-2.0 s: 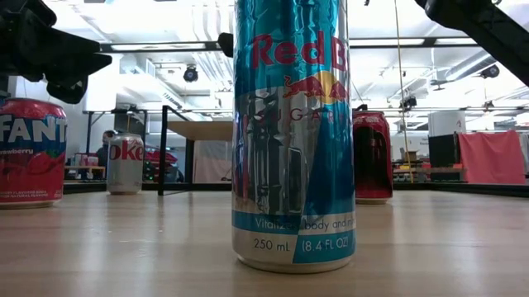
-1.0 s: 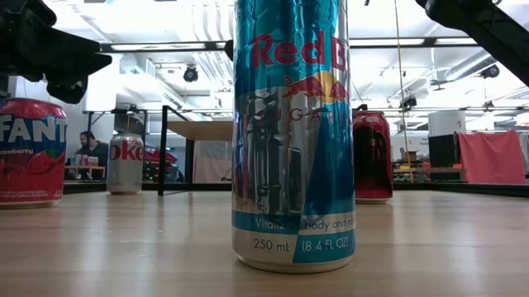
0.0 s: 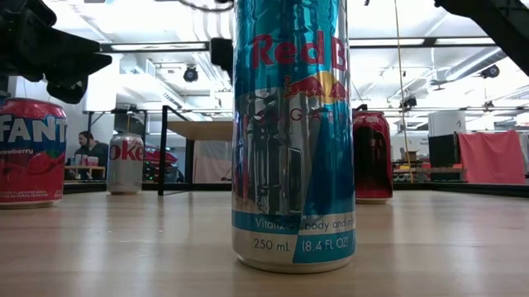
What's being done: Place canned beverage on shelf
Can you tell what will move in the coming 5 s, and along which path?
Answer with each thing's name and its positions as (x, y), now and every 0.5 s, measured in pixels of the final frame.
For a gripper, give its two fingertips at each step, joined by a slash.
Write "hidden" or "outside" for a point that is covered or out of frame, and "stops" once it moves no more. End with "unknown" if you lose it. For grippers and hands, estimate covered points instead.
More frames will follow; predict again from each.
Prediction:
robot's right gripper: (239, 88)/(273, 90) (234, 100)/(269, 104) (236, 104)/(269, 109) (239, 107)/(271, 112) (245, 108)/(266, 111) (251, 110)/(258, 112) (243, 110)/(260, 112) (239, 103)/(269, 109) (241, 102)/(270, 107) (237, 108)/(264, 114) (240, 107)/(266, 112)

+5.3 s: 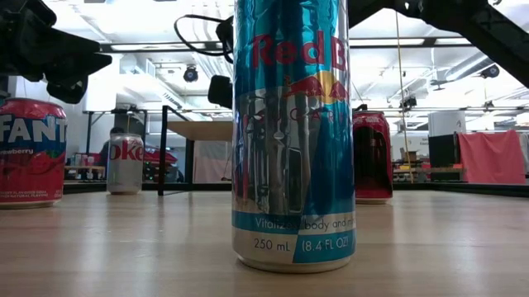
robot's right gripper: (241, 107)/(267, 112) (241, 106)/(267, 112) (245, 107)/(261, 111) (245, 107)/(263, 111) (247, 107)/(263, 111) (248, 107)/(265, 111) (247, 108)/(264, 112) (242, 108)/(264, 113) (240, 105)/(264, 110) (241, 81)/(268, 85) (270, 36)/(301, 48)

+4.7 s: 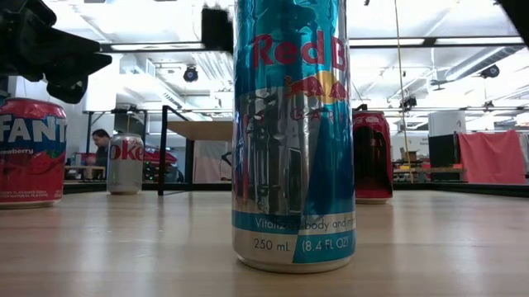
robot's right gripper: (244, 59)/(274, 63) (298, 52)/(333, 62) (326, 69)/(367, 76) (305, 6)/(342, 27) outside/(339, 19) (303, 32)/(339, 51) (300, 40)/(332, 56) (358, 49)/(390, 55) (289, 32)/(322, 61) (285, 33)/(309, 56) (355, 20)/(374, 31)

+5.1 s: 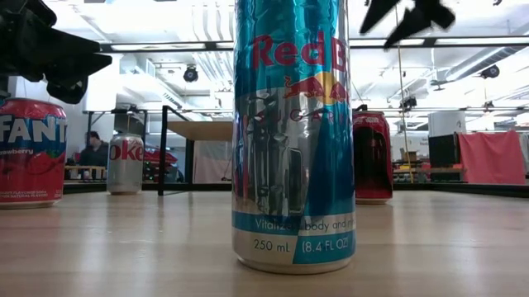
robot's left gripper: (108, 60)/(99, 50) (108, 61)/(99, 52) (117, 60)/(113, 48) (117, 19)/(112, 6) (125, 8)/outside (89, 72)/(94, 71) (121, 91)/(136, 91) (122, 112)/(136, 115) (128, 118)/(142, 122) (134, 120)/(146, 120) (119, 124)/(134, 124)
robot's right gripper: (361, 34)/(381, 47) (350, 47)/(360, 65) (350, 55)/(359, 70) stops

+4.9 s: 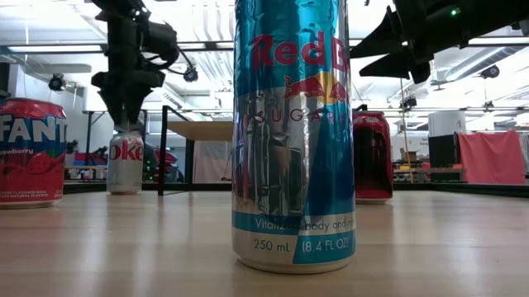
silver Diet Coke can: (126, 164) (126, 164) (127, 163) (119, 148) (110, 132) (130, 124) (186, 115) hidden hidden hidden hidden
robot's left gripper: (118, 123)/(132, 124) (118, 134)/(134, 134) (120, 144)/(135, 143) (109, 139)/(121, 139) (100, 113)/(114, 109) (114, 104)/(127, 97) (190, 93)/(199, 86) (253, 105)/(260, 98) (262, 117)/(265, 109) (264, 131)/(266, 123) (263, 129)/(264, 120)

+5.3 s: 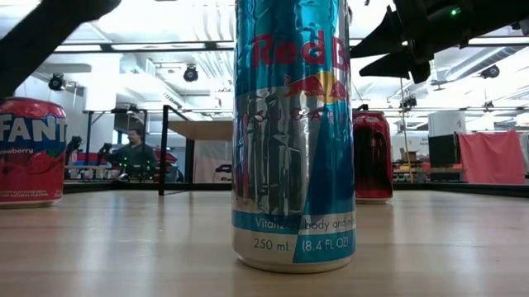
red strawberry Fanta can: (27, 153) (27, 153) (27, 153) (27, 153) (27, 153) (27, 153) (24, 153) (64, 141) (112, 124) (145, 110) (178, 95)
robot's left gripper: (253, 98)/(258, 83) (167, 64)/(176, 55) (72, 86)/(91, 81) (41, 105)/(65, 100) (28, 128)/(51, 124) (42, 129)/(59, 123) (36, 129)/(51, 126) (78, 116)/(89, 106) (143, 106)/(145, 98) (182, 91)/(178, 81) (195, 75)/(189, 64)

